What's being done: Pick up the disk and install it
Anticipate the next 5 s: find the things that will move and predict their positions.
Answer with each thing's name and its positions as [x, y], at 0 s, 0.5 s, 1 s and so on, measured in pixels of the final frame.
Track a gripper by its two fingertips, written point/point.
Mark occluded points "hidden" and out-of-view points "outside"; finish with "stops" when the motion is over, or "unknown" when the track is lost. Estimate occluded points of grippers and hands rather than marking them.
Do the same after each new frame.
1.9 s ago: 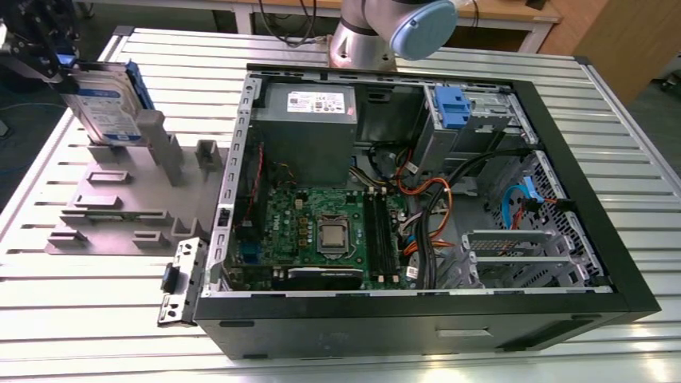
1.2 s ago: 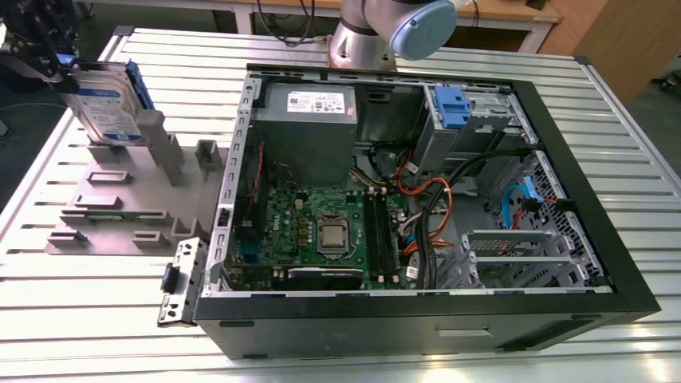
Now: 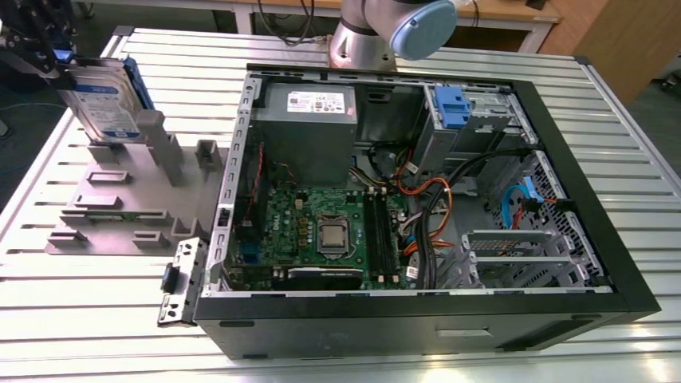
hard disk in blue caddy: [111, 102] [109, 100] [108, 98] [107, 97] [107, 95] [106, 94] stops
gripper: [79, 77]/[70, 90] [78, 75]/[69, 89] [77, 74]/[68, 87] [76, 72]/[67, 85] [75, 70]/[66, 84] [74, 69]/[65, 82] stops

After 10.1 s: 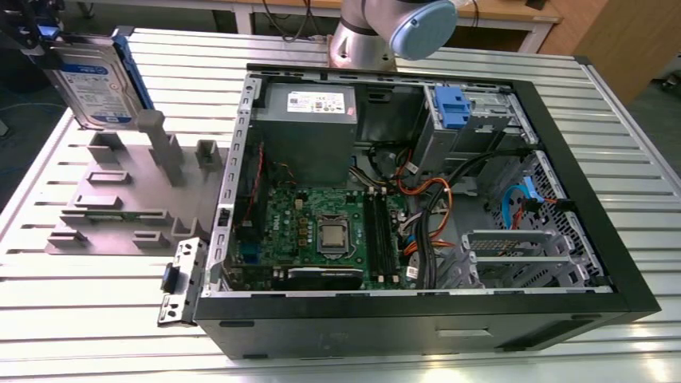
hard disk in blue caddy: [100, 83] [100, 82] [99, 81] [98, 79] [97, 77] [97, 76] [96, 75] stops
gripper: [67, 57]/[57, 70] [66, 56]/[57, 70] [65, 55]/[55, 68] [64, 52]/[54, 66] [62, 50]/[52, 63] [61, 48]/[51, 61] [61, 47]/[50, 61] [60, 47]/[50, 61] [60, 46]/[50, 59] stops

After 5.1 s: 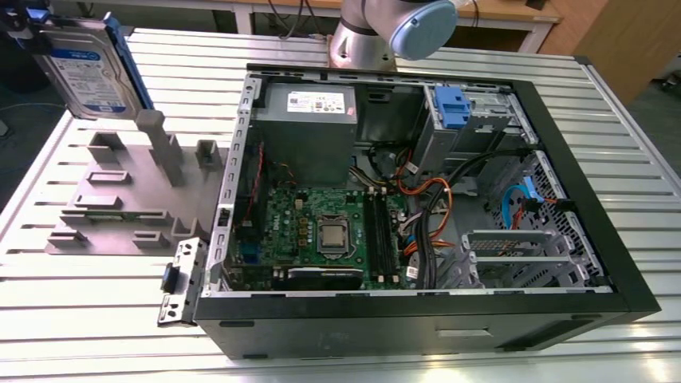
gripper: [58, 42]/[47, 56] [57, 41]/[46, 55] [56, 40]/[46, 53] [56, 39]/[45, 52] [55, 38]/[44, 51] [54, 37]/[44, 51] [54, 36]/[43, 50] [53, 35]/[42, 48] [51, 32]/[40, 46] stops

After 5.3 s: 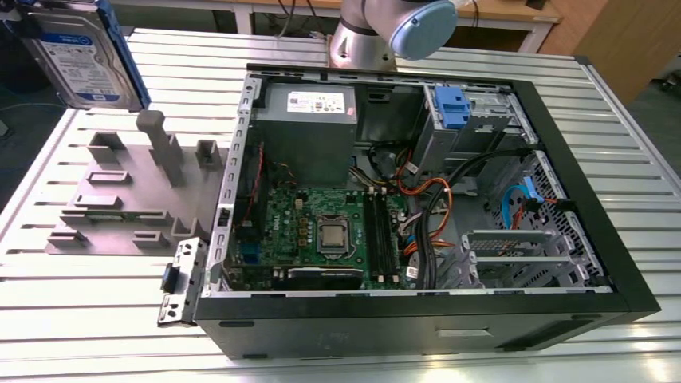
hard disk in blue caddy: [86, 57] [85, 56] [84, 54] [83, 52] [82, 50] [81, 48] [79, 46] [78, 44] [77, 41] stops
gripper: [48, 27]/[37, 40] [47, 25]/[35, 38] [45, 22]/[34, 35] [44, 20]/[32, 33] [44, 20]/[32, 33] [43, 18]/[31, 31] [40, 14]/[28, 27] [38, 10]/[25, 23] [36, 6]/[23, 19] [34, 3]/[21, 16] outside/[19, 12]

